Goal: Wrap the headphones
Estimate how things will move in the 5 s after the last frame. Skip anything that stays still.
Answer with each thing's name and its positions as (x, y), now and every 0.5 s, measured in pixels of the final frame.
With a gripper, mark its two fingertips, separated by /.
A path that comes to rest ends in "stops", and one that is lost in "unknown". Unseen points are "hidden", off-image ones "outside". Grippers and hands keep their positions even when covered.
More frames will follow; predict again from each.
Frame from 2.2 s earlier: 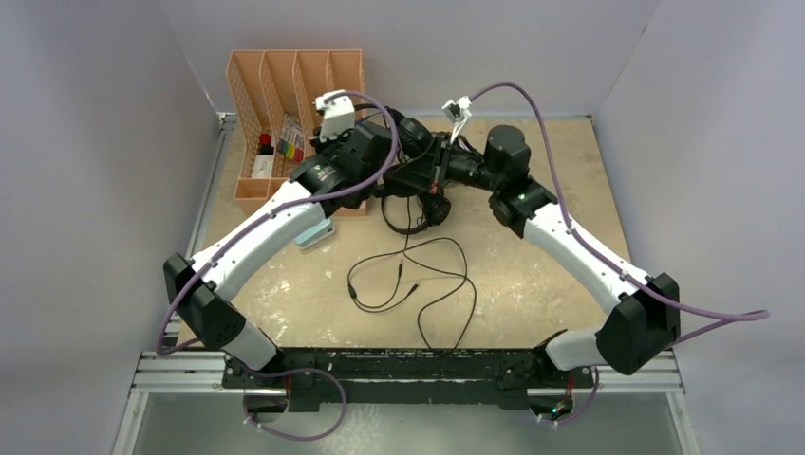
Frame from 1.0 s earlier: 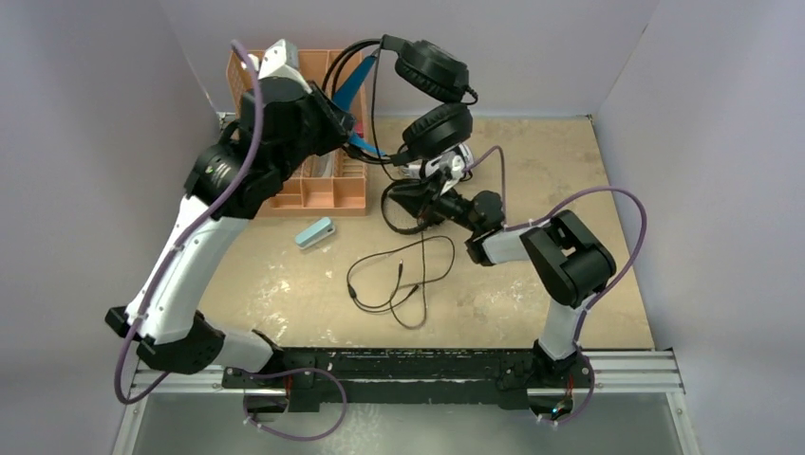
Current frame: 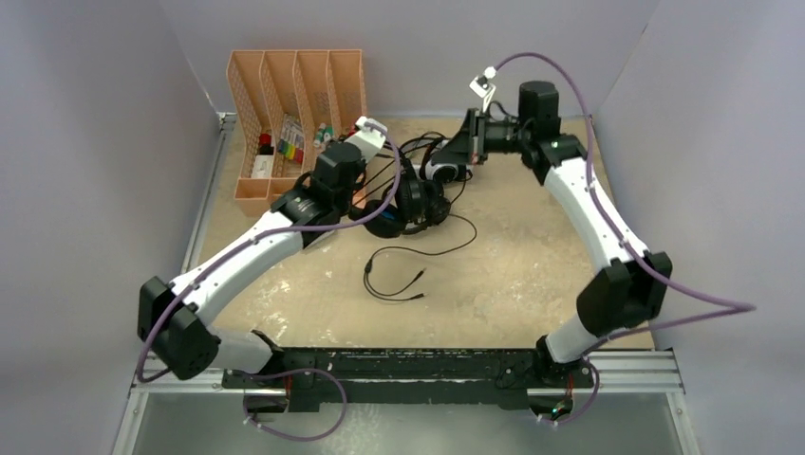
black and blue headphones with cable: (402, 200) (404, 175) (409, 154) (407, 172) (426, 198) (409, 187) (410, 106) (397, 84) (375, 113) (360, 126) (350, 189)
robot's left gripper: (333, 154)/(335, 156) (331, 122)/(334, 121) (352, 128)/(355, 127) (359, 147)/(362, 148) (356, 173)/(359, 174) (344, 165)/(347, 166) (348, 115)/(352, 114) (375, 104)/(376, 101) (360, 124)/(361, 123) (343, 121)/(344, 120) (295, 183)/(299, 183)
robot's right gripper: (431, 159)/(431, 159) (370, 212)/(373, 208) (376, 179)/(383, 169) (451, 140)/(451, 140) (507, 63)/(507, 63) (494, 99)/(494, 99) (422, 181)/(422, 181) (391, 193)/(391, 193) (383, 155)/(387, 144) (381, 144)/(381, 144) (449, 107)/(449, 107)

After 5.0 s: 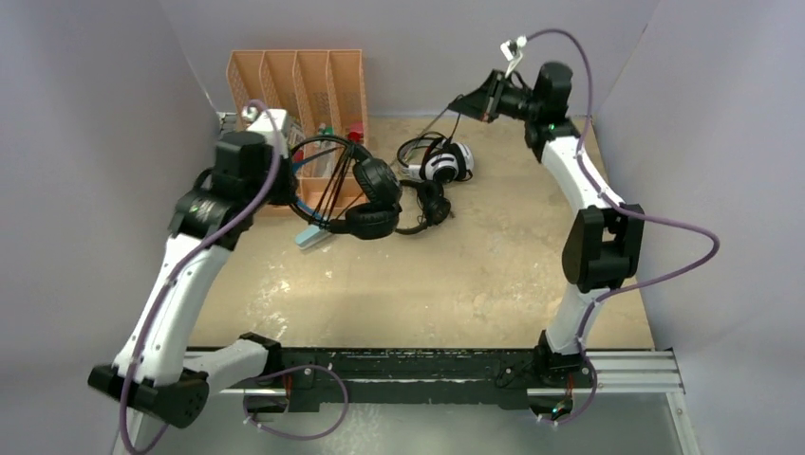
black and blue headphones with cable: (350, 189) (383, 191) (413, 112) (407, 106) (399, 102) (397, 102) (393, 100) (392, 101) (391, 102) (383, 110) (378, 108)
robot's left gripper: (296, 183)/(300, 183) (328, 163)/(331, 164) (358, 112)/(362, 111) (367, 120)/(370, 118) (355, 121)/(358, 119) (353, 123)/(356, 121) (349, 120)/(351, 118) (347, 119)/(350, 117) (347, 119)/(350, 117) (332, 121)/(336, 119) (317, 115)/(321, 114)
robot's right gripper: (449, 106)/(450, 106) (445, 131)/(445, 131) (397, 172)/(397, 172) (378, 183)/(387, 172) (366, 200)/(378, 175) (357, 228)/(361, 193) (334, 226)/(338, 197) (362, 215)/(371, 187) (336, 233)/(342, 205) (369, 233)/(369, 233) (397, 247)/(397, 247)

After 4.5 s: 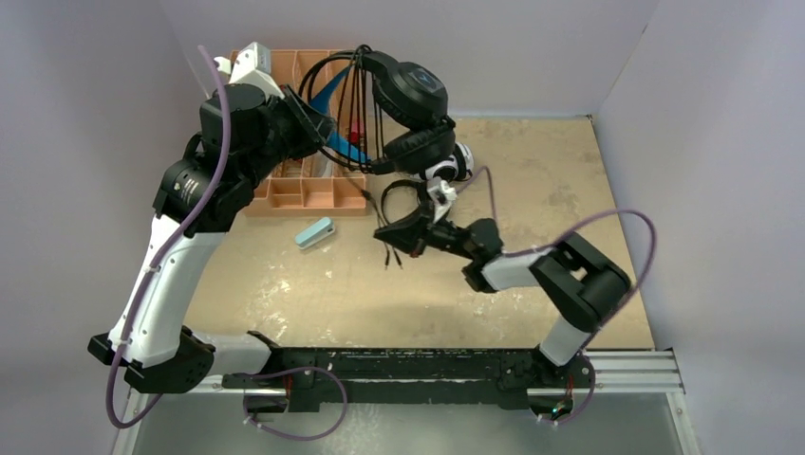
black and blue headphones with cable: (382, 111) (377, 108) (401, 204) (410, 206) (429, 232) (437, 253) (439, 259) (441, 266) stops
robot's left gripper: (330, 121)/(333, 119) (318, 116)/(322, 114) (352, 179)/(356, 181) (351, 172)/(355, 174) (376, 208)/(379, 209) (385, 246)/(388, 246) (396, 266)/(399, 266) (401, 277)/(404, 276) (399, 277)/(407, 273) (378, 273)/(401, 264) (336, 171)/(365, 165)
robot's right gripper: (373, 234)/(373, 234) (399, 244)/(399, 244) (434, 165)/(434, 165) (441, 162)/(441, 162) (443, 183)/(443, 183) (430, 206)/(430, 206) (431, 218)/(431, 218) (427, 224)/(432, 225) (425, 233)/(436, 235) (427, 233)/(464, 230) (504, 155)/(555, 144)

